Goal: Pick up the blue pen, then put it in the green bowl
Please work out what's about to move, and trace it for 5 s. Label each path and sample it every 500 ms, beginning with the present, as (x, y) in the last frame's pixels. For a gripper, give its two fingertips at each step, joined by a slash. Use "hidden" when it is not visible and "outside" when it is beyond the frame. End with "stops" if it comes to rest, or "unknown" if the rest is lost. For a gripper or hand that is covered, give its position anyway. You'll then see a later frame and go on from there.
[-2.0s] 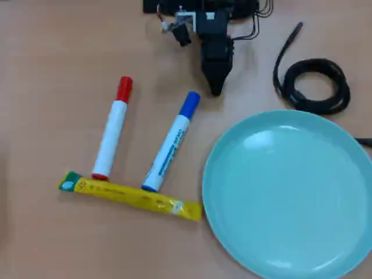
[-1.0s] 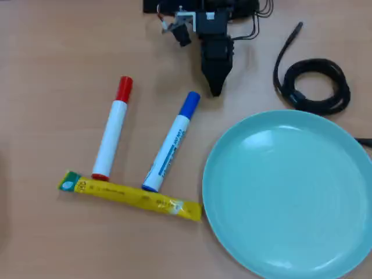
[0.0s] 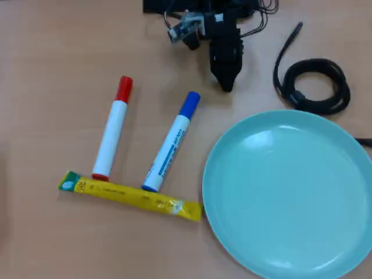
gripper: (231, 91)/(231, 88) (239, 70)/(238, 66) (235, 54)/(231, 51) (225, 66)/(213, 62) (203, 117)/(190, 112) (194, 131)/(181, 126) (198, 139)/(173, 129) (206, 142)/(169, 125) (200, 156)/(166, 138) (179, 149)/(169, 144) (183, 145)/(174, 139)

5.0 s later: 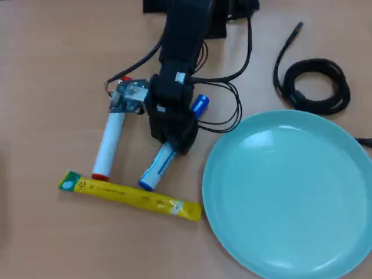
white marker with blue cap: (174, 143) (188, 128) (202, 113) (223, 96) (247, 97) (273, 111) (298, 125) (303, 150) (303, 174) (301, 183) (312, 224)
gripper: (183, 145)/(174, 139) (197, 122)/(194, 120) (204, 123)/(202, 122) (220, 117)/(218, 114) (251, 104)/(250, 102) (297, 125)/(295, 123) (307, 148)/(305, 147) (309, 181)/(308, 179) (309, 205)/(307, 204) (307, 212)/(306, 210) (310, 218)/(303, 210)

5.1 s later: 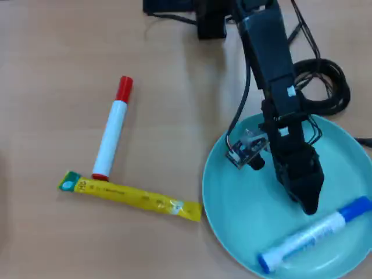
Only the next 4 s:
gripper: (311, 219)/(302, 210) (312, 219)/(296, 201) (303, 194)/(286, 169) (288, 139)/(267, 121) (234, 117)/(227, 100) (218, 89)/(217, 86) (213, 92)/(213, 90) stops

